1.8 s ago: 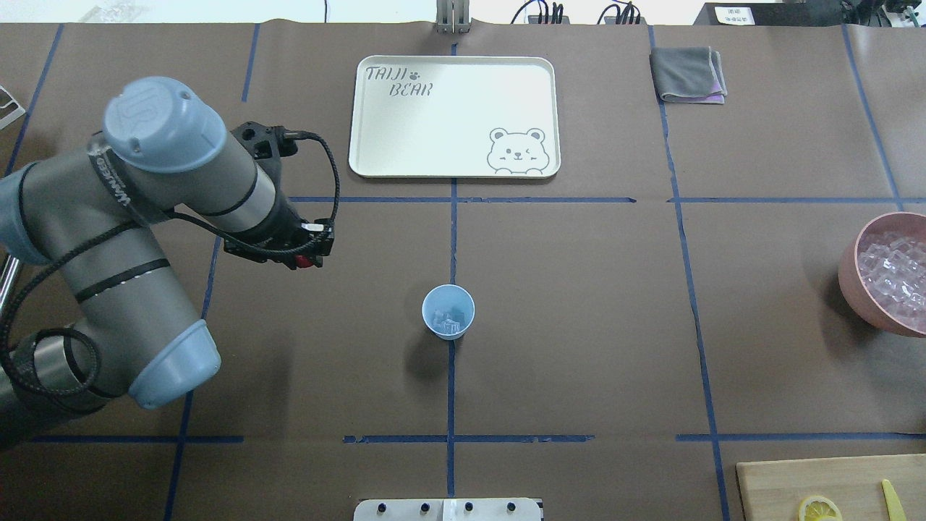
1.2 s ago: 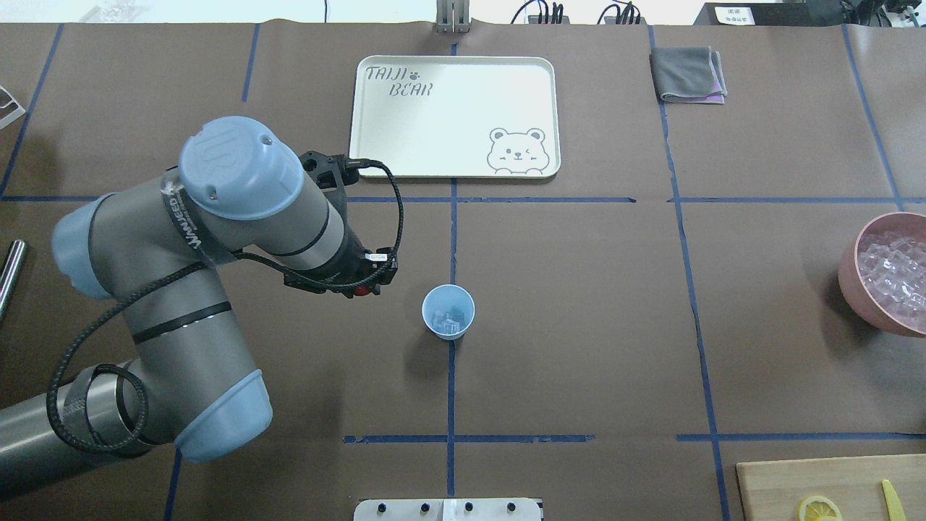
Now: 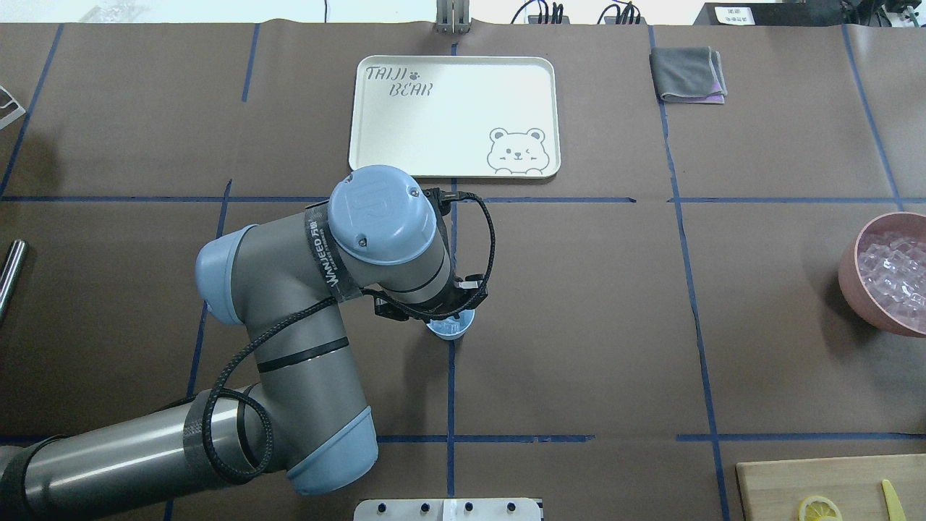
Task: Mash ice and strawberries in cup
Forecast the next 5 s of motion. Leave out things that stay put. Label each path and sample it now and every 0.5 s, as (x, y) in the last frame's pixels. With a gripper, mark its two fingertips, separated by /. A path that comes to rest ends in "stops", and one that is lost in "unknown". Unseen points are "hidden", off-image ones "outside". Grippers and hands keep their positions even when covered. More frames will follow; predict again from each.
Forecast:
steel muddler with black tip: (4, 288) (4, 288) (4, 288) (4, 288) (4, 288) (4, 288) (4, 288) (4, 288) (4, 288) (5, 289) (25, 280)
robot's left gripper: (429, 318)/(453, 314) (411, 318)/(472, 307) (319, 296)/(382, 295) (128, 223)/(191, 238) outside/(9, 224) outside outside outside/(25, 279) outside/(36, 284) outside/(34, 285) (21, 275)/(36, 276)

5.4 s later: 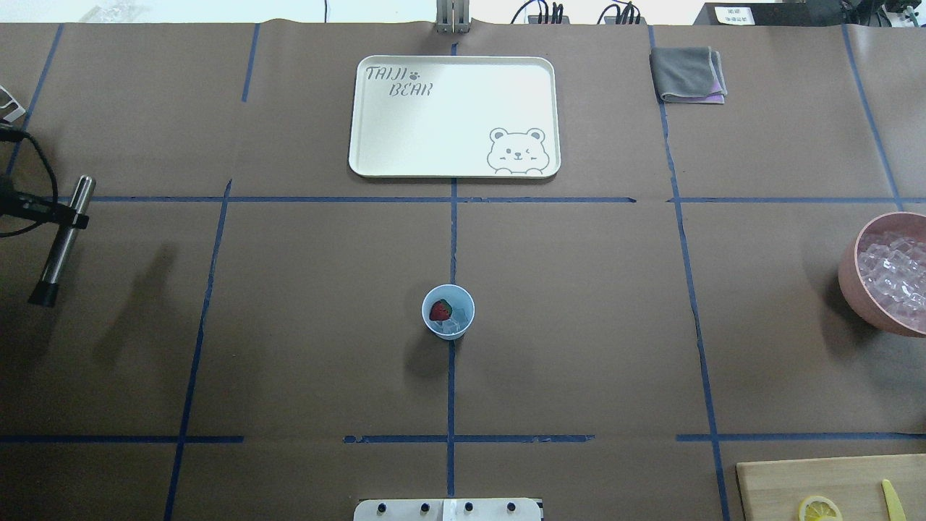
steel muddler with black tip: (62, 240) (170, 178) (269, 149) (352, 183) (435, 217) (458, 256) (458, 271) (456, 285) (457, 285) (463, 274) (464, 233)
robot's left gripper: (74, 219)/(88, 222) (176, 138)/(187, 144) (313, 130)/(324, 140) (433, 191)/(442, 208) (458, 209)/(466, 227) (466, 243)/(474, 260) (463, 250)/(471, 267) (461, 268)/(469, 285) (463, 269)/(472, 286) (469, 245)/(478, 263) (471, 210)/(483, 228)

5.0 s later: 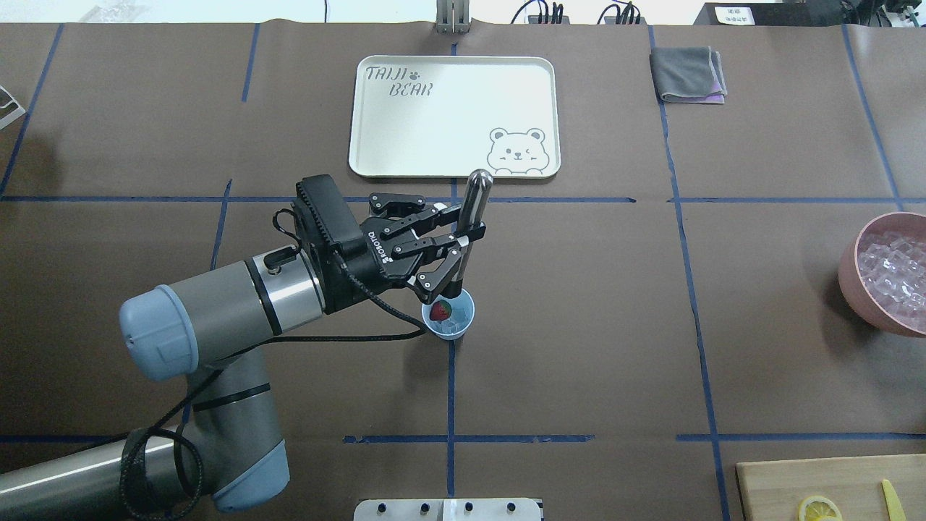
steel muddler with black tip: (466, 233) (376, 206) (286, 182) (184, 204) (82, 225) (8, 244) (5, 256) (2, 269) (2, 277) (6, 281) (10, 285)
robot's left gripper: (471, 211)/(483, 228) (433, 185)/(446, 201) (302, 157)/(315, 169) (146, 166)/(162, 174) (36, 205)/(55, 210) (3, 235)/(22, 238) outside/(8, 258) outside/(3, 268) outside/(9, 272) outside/(25, 278) outside/(38, 275)

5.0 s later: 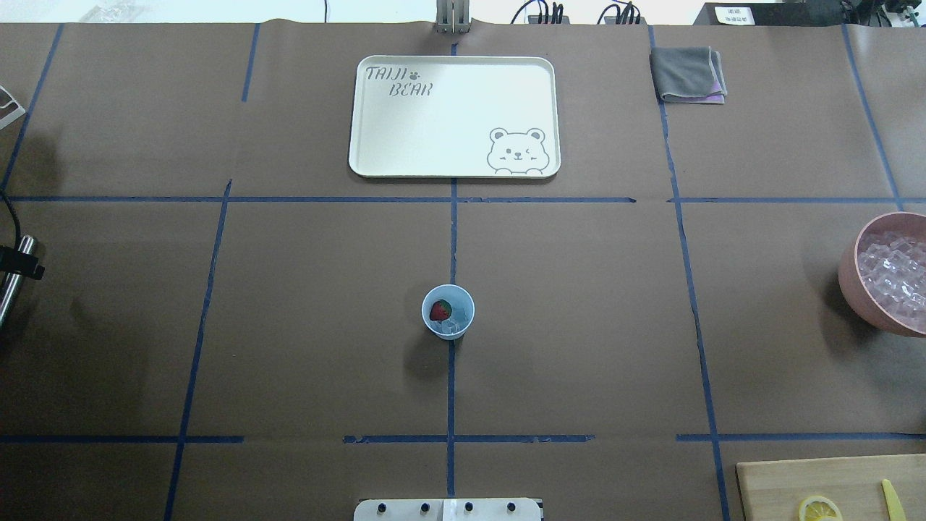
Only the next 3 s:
robot's left gripper: outside/(38, 275) outside outside outside outside outside outside

